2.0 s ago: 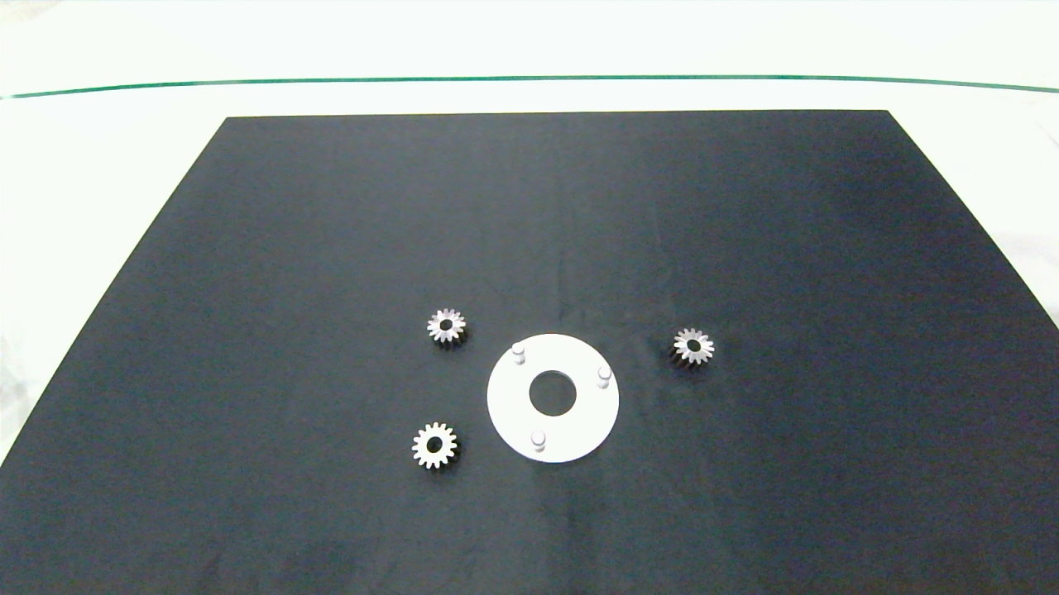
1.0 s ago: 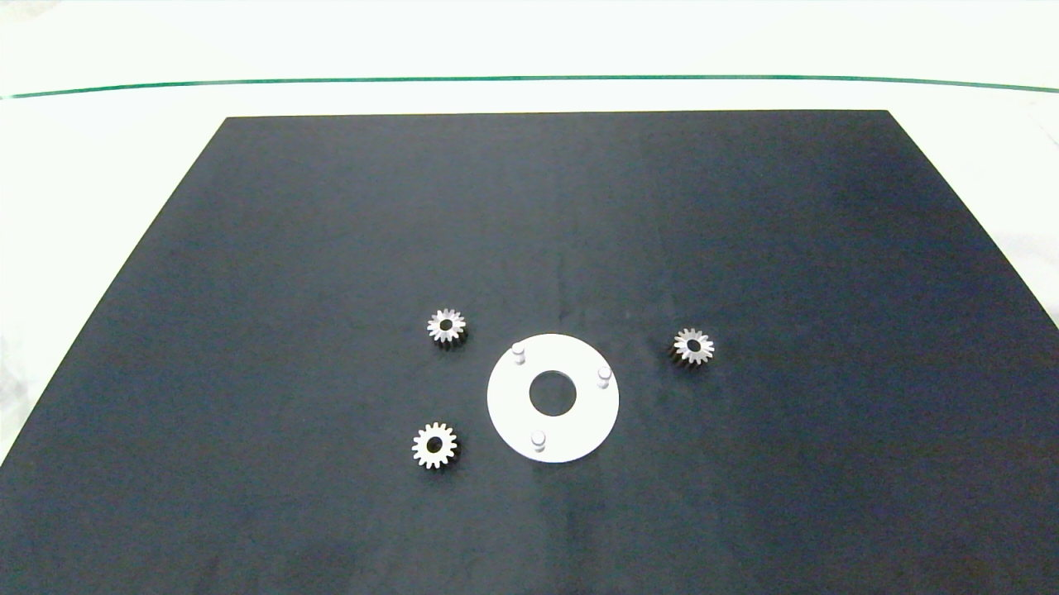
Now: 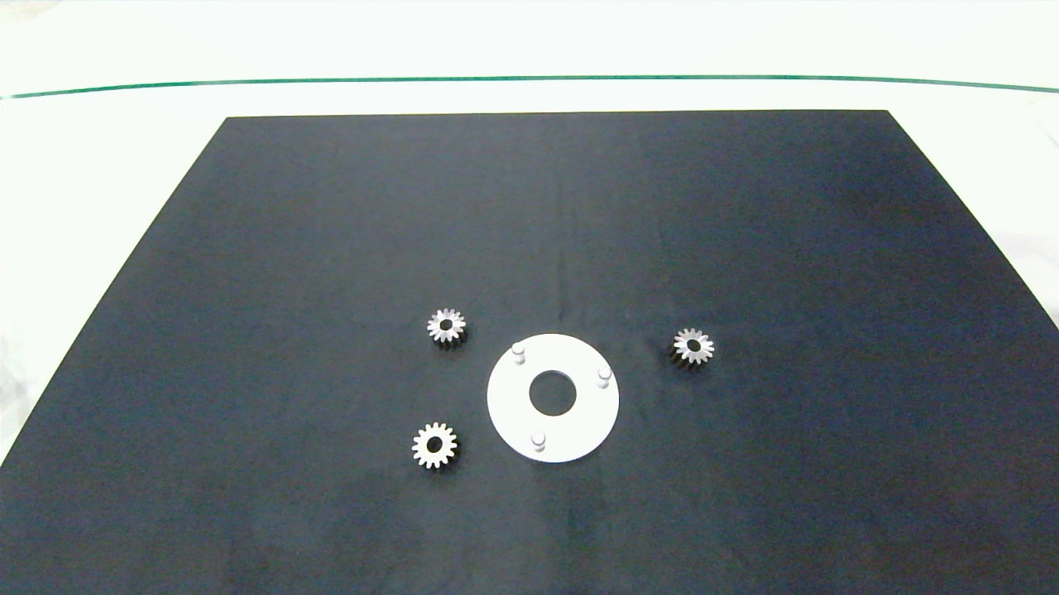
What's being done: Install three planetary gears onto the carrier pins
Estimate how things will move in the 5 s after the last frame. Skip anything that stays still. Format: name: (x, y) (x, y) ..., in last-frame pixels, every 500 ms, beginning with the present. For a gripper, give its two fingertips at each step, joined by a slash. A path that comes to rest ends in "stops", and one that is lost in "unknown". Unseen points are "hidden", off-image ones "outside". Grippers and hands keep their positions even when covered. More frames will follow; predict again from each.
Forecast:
robot's left gripper: outside outside/(68, 538) outside/(21, 551) outside/(3, 541) outside/(1, 545) outside outside stops
robot's right gripper: outside (949, 434)/(1052, 388) (823, 370)/(892, 313) (764, 357)/(827, 304) (730, 352)/(789, 299) (700, 358)/(757, 304) (679, 353)/(735, 301) (672, 361)/(727, 308) (668, 370)/(721, 317) (672, 365)/(720, 318) (677, 363)/(717, 324)

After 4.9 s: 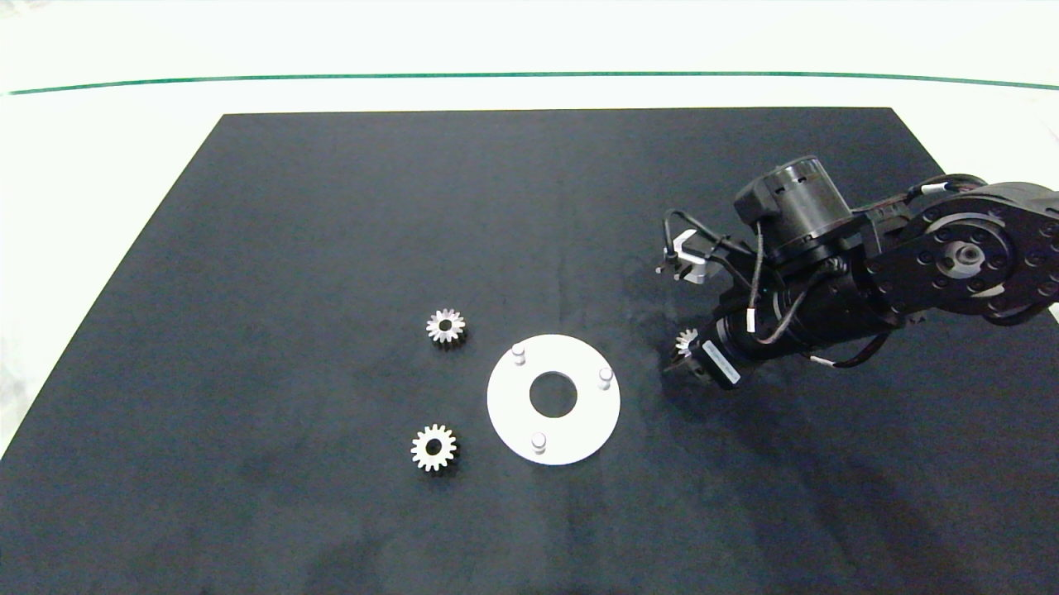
small silver gear: (693, 347) (693, 347) (693, 347) (693, 347) (695, 343) (703, 330) (671, 324) (645, 334) (624, 350) (613, 360) (611, 364)
robot's right gripper: (677, 363)/(717, 323) (681, 359)/(714, 326) (687, 357)/(711, 333) (690, 353)/(706, 337) (693, 349)/(701, 341) (712, 331)/(718, 325) (677, 321)/(683, 313) (640, 342)/(647, 333) (623, 357)/(629, 349) (614, 361)/(620, 353) (614, 363)/(621, 355)

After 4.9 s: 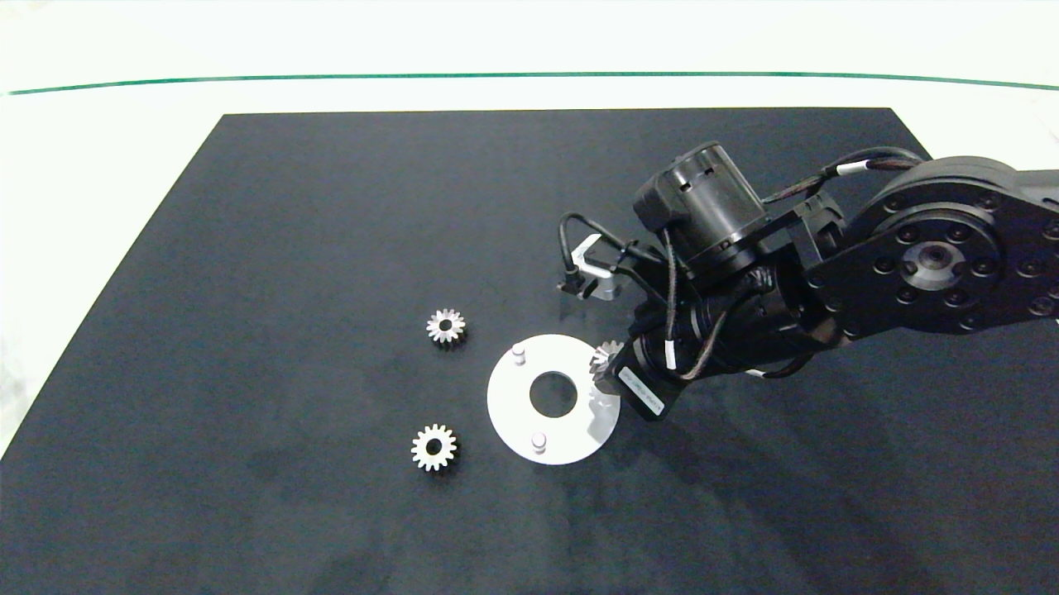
small silver gear: (611, 364) (611, 365) (610, 366) (609, 367) (609, 367) (608, 367) (607, 368) (605, 370) (603, 370) (602, 378) (602, 383)
robot's right gripper: (614, 363)/(621, 355) (614, 364)/(621, 357) (615, 365)/(621, 357) (613, 367)/(619, 359) (614, 365)/(620, 357) (614, 364)/(620, 356) (612, 367)/(618, 360) (610, 368)/(616, 360) (607, 369)/(613, 361) (582, 409)/(635, 338) (590, 416)/(642, 344)

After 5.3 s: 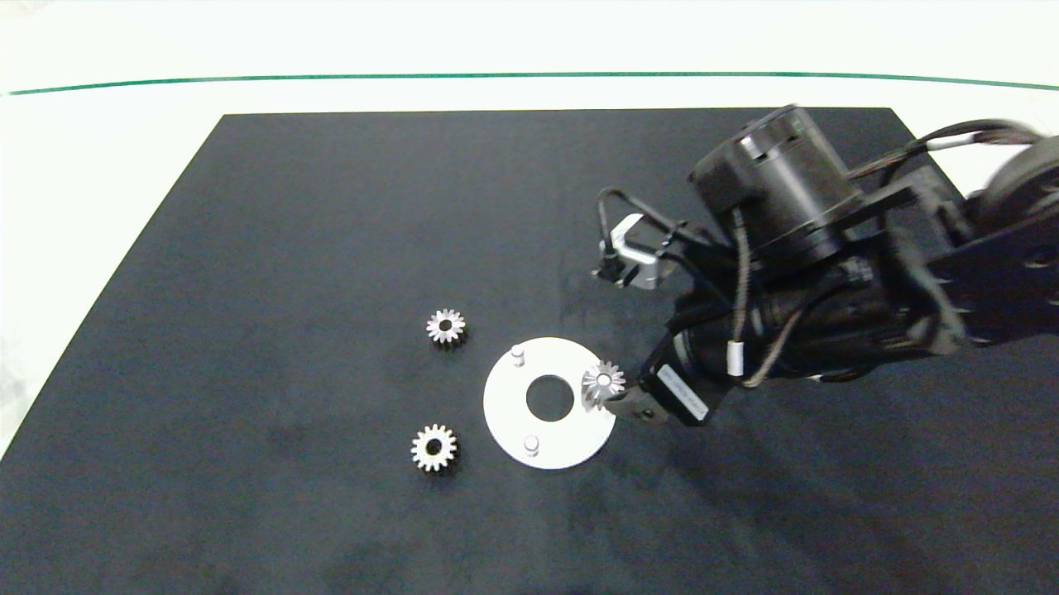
robot's left gripper: outside outside/(55, 452) (121, 391)/(229, 446) (300, 386)/(393, 457) (361, 404)/(442, 486) (384, 402)/(457, 482) (406, 408)/(475, 484) (412, 413)/(479, 491) (416, 415)/(481, 492) (422, 418)/(478, 486) (430, 426)/(475, 482)
robot's right gripper: (616, 392)/(675, 318) (913, 342)/(1004, 262) outside outside outside outside outside outside outside stops

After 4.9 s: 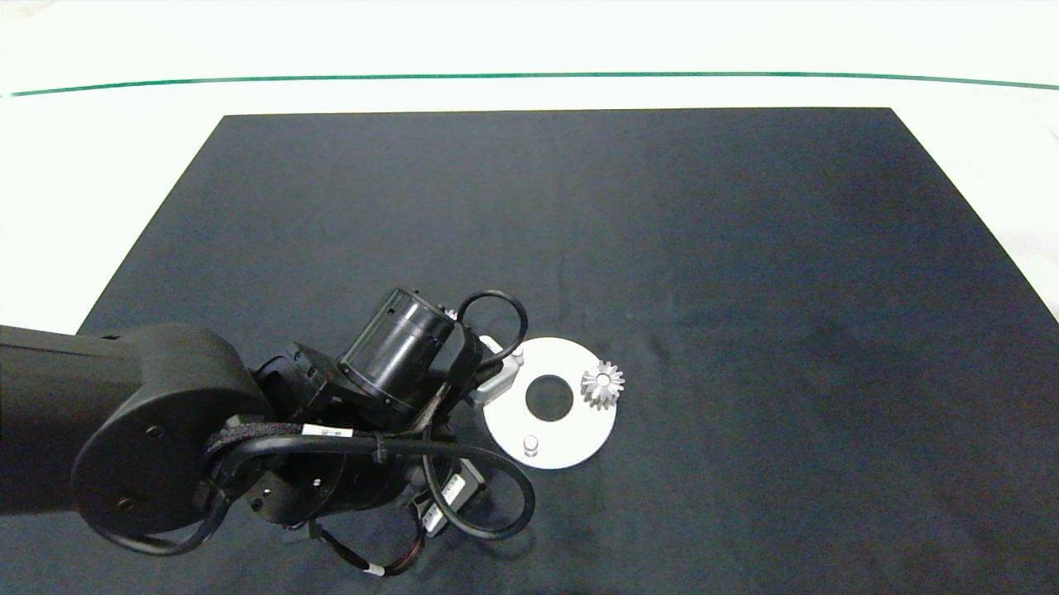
small silver gear: hidden (437, 450) (439, 454) (440, 455) (448, 448) (481, 440) (511, 441) hidden hidden hidden hidden
robot's left gripper: (430, 425)/(476, 482) (431, 434)/(468, 479) (435, 442)/(461, 475) (439, 450)/(456, 472) (445, 441)/(454, 450) (491, 428)/(499, 438) (503, 430)/(510, 441) (526, 435)/(533, 446) (533, 436)/(540, 446) stops

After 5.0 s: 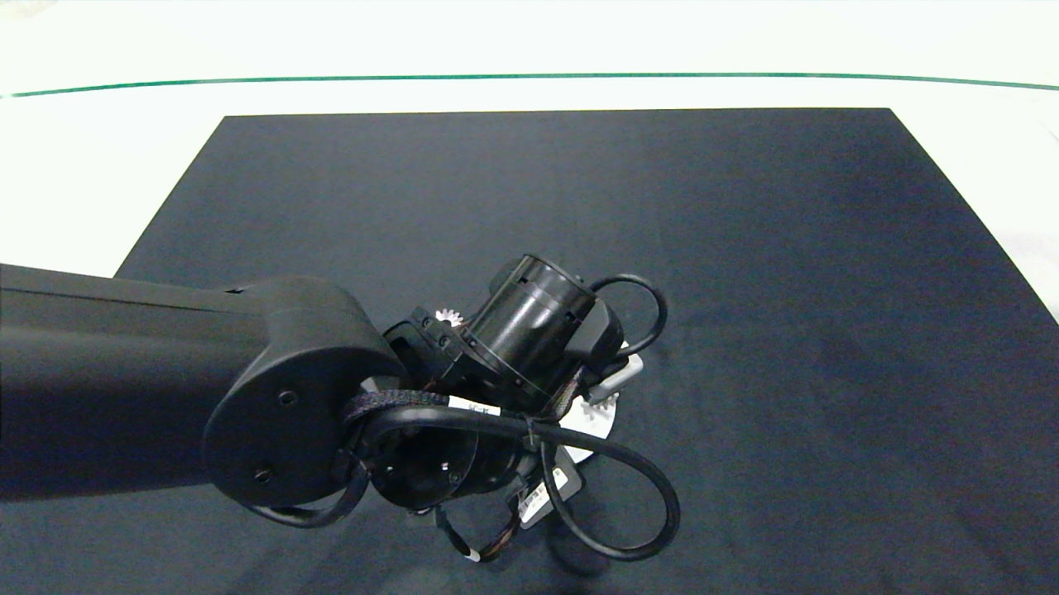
robot's left gripper: (535, 429)/(541, 440) (531, 425)/(537, 436) (523, 428)/(530, 438) (524, 425)/(535, 442) (502, 391)/(565, 480) (473, 322)/(550, 391) (384, 291)/(463, 333) (399, 298)/(473, 338) (416, 304)/(489, 339) (410, 317)/(481, 348) (418, 315)/(478, 341)

